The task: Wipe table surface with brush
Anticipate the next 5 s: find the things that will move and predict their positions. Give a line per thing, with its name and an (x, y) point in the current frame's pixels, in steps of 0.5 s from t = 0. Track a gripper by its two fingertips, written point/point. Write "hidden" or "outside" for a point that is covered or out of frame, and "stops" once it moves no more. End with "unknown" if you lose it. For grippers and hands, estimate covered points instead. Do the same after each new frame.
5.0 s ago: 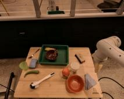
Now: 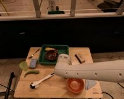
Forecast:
robot's right gripper: (70, 76)/(69, 75) (70, 78)/(66, 73) (70, 78)/(58, 67) (63, 79)/(50, 70) (58, 81)/(45, 73) (52, 83)/(40, 75) (50, 84)/(40, 75) (50, 85)/(42, 76) (49, 83)/(44, 77) (47, 80)/(47, 79) (48, 79)/(48, 79)

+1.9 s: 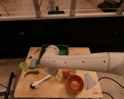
white dish brush: (41, 81) (41, 81) (41, 81) (42, 81) (42, 81) (43, 81) (43, 81) (45, 81) (46, 81) (48, 81) (48, 81)
robot's right gripper: (59, 81)/(46, 73) (53, 83)/(41, 75) (50, 84)/(40, 75) (50, 85)/(42, 76) (50, 84)/(44, 77) (48, 81)/(46, 79) (48, 79)/(47, 79) (48, 79)/(48, 78) (52, 79)/(51, 78) (53, 79)/(52, 78) (53, 79)/(52, 79)

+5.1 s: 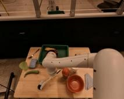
white dish brush: (48, 81) (43, 79) (41, 82) (45, 80) (46, 75) (41, 77) (42, 81) (44, 77) (40, 76) (40, 82) (44, 79)
robot's right gripper: (53, 79)/(52, 78) (47, 77)/(46, 77) (43, 81)/(42, 80) (51, 78)/(50, 78) (51, 73)/(50, 73) (43, 76)/(42, 75) (46, 79)/(45, 79) (49, 74)/(49, 73) (42, 74)/(42, 73) (42, 79)/(41, 79) (49, 76)/(48, 76)

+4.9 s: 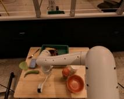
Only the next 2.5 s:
white dish brush: (45, 80) (43, 76) (39, 78) (44, 78) (45, 76) (42, 73)
robot's right gripper: (48, 78)/(48, 77) (49, 72)/(48, 72) (42, 76)/(41, 75) (46, 79)/(45, 79) (49, 72)/(49, 72) (42, 73)/(41, 72)

